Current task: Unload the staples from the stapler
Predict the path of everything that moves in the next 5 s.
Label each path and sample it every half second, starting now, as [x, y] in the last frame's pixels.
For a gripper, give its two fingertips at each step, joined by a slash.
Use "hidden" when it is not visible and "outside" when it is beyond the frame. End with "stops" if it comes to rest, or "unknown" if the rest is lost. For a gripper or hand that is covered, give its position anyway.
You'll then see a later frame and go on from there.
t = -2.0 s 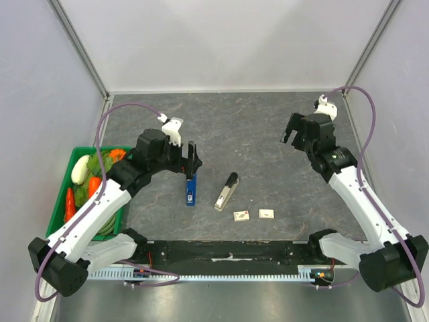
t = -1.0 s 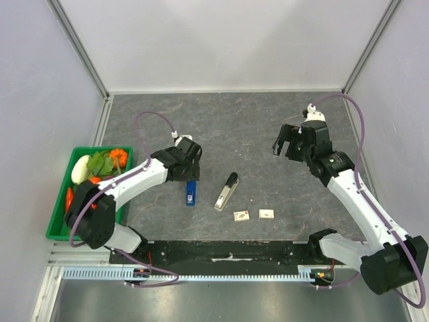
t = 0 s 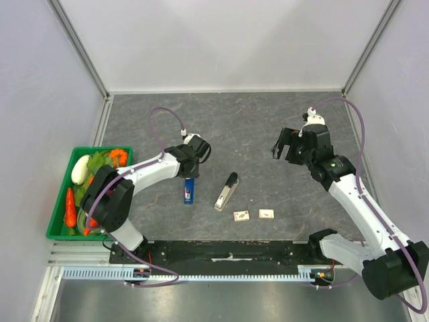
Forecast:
blue stapler: [190, 184] [209, 180] [223, 191] [220, 203] [219, 205] [220, 206] [220, 207] [219, 205] [217, 200] [208, 189] [197, 174]
robot's left gripper: [186, 174]/[191, 174] [203, 165]/[209, 167] [221, 180]/[223, 184] [221, 189]/[221, 195] [221, 193]/[220, 198] [221, 194]/[220, 199] [221, 194]/[221, 199] [224, 188]/[224, 193] [223, 179]/[224, 184] [216, 152]/[219, 156] [202, 130]/[206, 132]
robot's right gripper: [273, 149]/[295, 153] [259, 150]/[277, 149] [237, 167]/[246, 151] [231, 197]/[233, 179] [225, 203]/[226, 187] [225, 196]/[226, 187] [227, 194]/[227, 192] [230, 193]/[230, 191] [235, 197]/[236, 195] [230, 207]/[230, 205] [212, 205]/[212, 204]

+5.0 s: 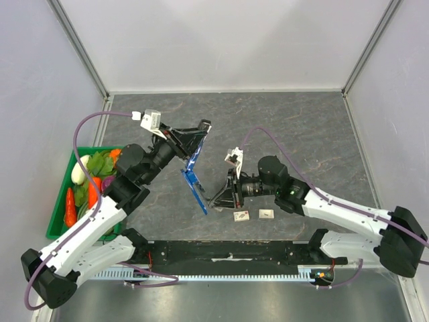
blue stapler: [196, 172] [187, 171] [183, 174] [185, 171] [190, 146] [189, 151] [191, 150] [194, 164] [198, 154] [199, 155] [199, 161]
robot's left gripper: [200, 128]/[205, 130] [184, 130]/[189, 129] [180, 141]/[186, 140] [179, 140]/[185, 139] [176, 130]/[182, 129] [176, 132]/[182, 132] [184, 148]/[189, 148] [188, 161]/[194, 161] [195, 146]/[201, 146] [196, 148]/[201, 149] [194, 146]/[206, 148]
robot's right gripper: [210, 204]/[210, 203] [196, 198]/[196, 198] [187, 189]/[187, 189] [190, 186]/[190, 186] [200, 172]/[200, 172] [198, 184]/[198, 184] [194, 156]/[194, 156] [200, 153]/[200, 153] [231, 163]/[236, 162] [240, 191]/[253, 187] [234, 206]/[252, 202]

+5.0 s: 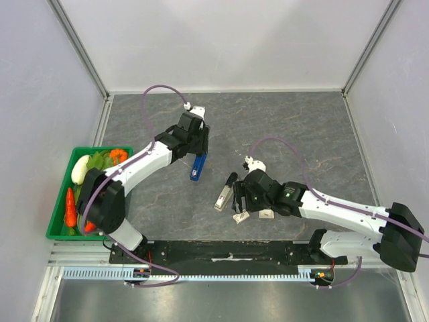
robot's left gripper: [193, 145]/[206, 147] [193, 148]/[206, 151] [194, 155]/[206, 158] [194, 156]/[206, 159] [194, 156]/[206, 159] [194, 157]/[206, 160] [195, 159]/[207, 162] [197, 161]/[209, 164] stops
robot's right gripper: [234, 206]/[251, 203] [234, 211]/[250, 208] [237, 212]/[249, 209] [239, 213]/[245, 212] [240, 213]/[244, 212] [239, 212]/[245, 211] [244, 199]/[250, 198] [240, 209]/[245, 208] [239, 212]/[244, 211] [238, 213]/[242, 212] [238, 214]/[240, 213]

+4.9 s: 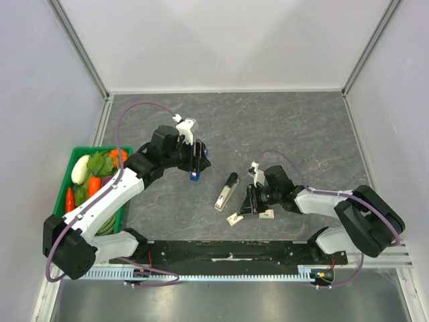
small white staple box: [235, 218] [234, 216] [237, 208] [244, 197] [255, 187] [267, 174] [262, 184] [262, 189] [263, 193] stops
robot's left gripper: [198, 161]/[210, 164] [198, 161]/[210, 164] [198, 161]/[210, 165] [198, 161]/[209, 164] [198, 161]/[209, 165] [199, 162]/[210, 165] [200, 163]/[211, 166] [200, 162]/[211, 166] [200, 162]/[211, 166] [211, 178]/[222, 184] [218, 178]/[231, 184]
robot's right gripper: [238, 214]/[240, 213] [238, 213]/[238, 213] [236, 198]/[236, 198] [244, 199]/[244, 199] [250, 194]/[250, 194] [268, 170]/[268, 170] [266, 180]/[266, 180] [262, 186]/[264, 187] [270, 183]/[274, 184] [252, 179]/[261, 179] [256, 179]/[268, 178]

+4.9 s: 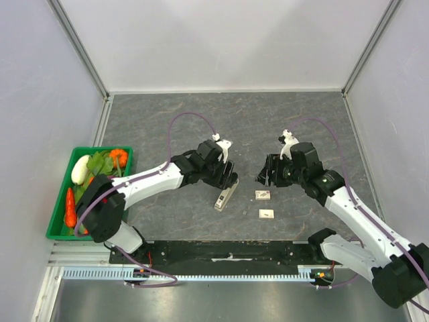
beige and black stapler: [227, 192] [227, 192] [226, 191] [226, 184] [223, 177] [219, 194] [217, 197] [216, 198] [215, 201] [215, 202] [214, 194]
robot's left gripper: [217, 179]/[230, 185] [225, 175]/[240, 183] [233, 178]/[238, 181] [233, 173]/[236, 176] [235, 163]/[237, 168] [232, 181]/[232, 186] [231, 185]/[231, 189] [230, 188]/[229, 193] [229, 189]/[228, 194] [229, 189]/[229, 194] [230, 172]/[231, 177]
robot's right gripper: [256, 179]/[268, 178] [257, 182]/[270, 180] [258, 183]/[271, 181] [258, 178]/[271, 176] [251, 159]/[260, 154] [242, 177]/[246, 168] [232, 194]/[234, 185] [233, 193]/[235, 184] [230, 195]/[232, 187] [229, 198]/[229, 196] [234, 204]/[235, 202]

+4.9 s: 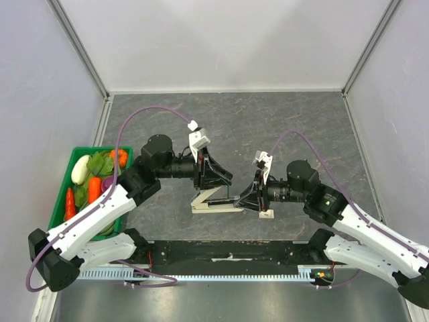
beige and black stapler: [214, 197] [211, 172] [214, 156] [218, 163] [215, 185] [214, 191] [213, 196] [214, 199] [213, 200] [210, 194] [210, 192]
robot's left gripper: [230, 174]/[231, 179] [221, 136]/[225, 137] [214, 134]/[219, 134] [224, 141]/[228, 143] [232, 168]/[234, 172] [231, 184]/[231, 189] [232, 183]/[232, 189] [236, 179]/[235, 183] [236, 171]/[237, 174] [224, 149]/[227, 149] [226, 151]/[230, 151]
robot's right gripper: [234, 204]/[235, 201] [228, 207]/[228, 206] [221, 200]/[221, 200] [227, 179]/[232, 175] [236, 185]/[244, 172] [231, 196]/[237, 182] [226, 197]/[228, 191] [227, 207]/[228, 203] [218, 216]/[219, 212] [209, 223]/[210, 219] [205, 218]/[207, 214]

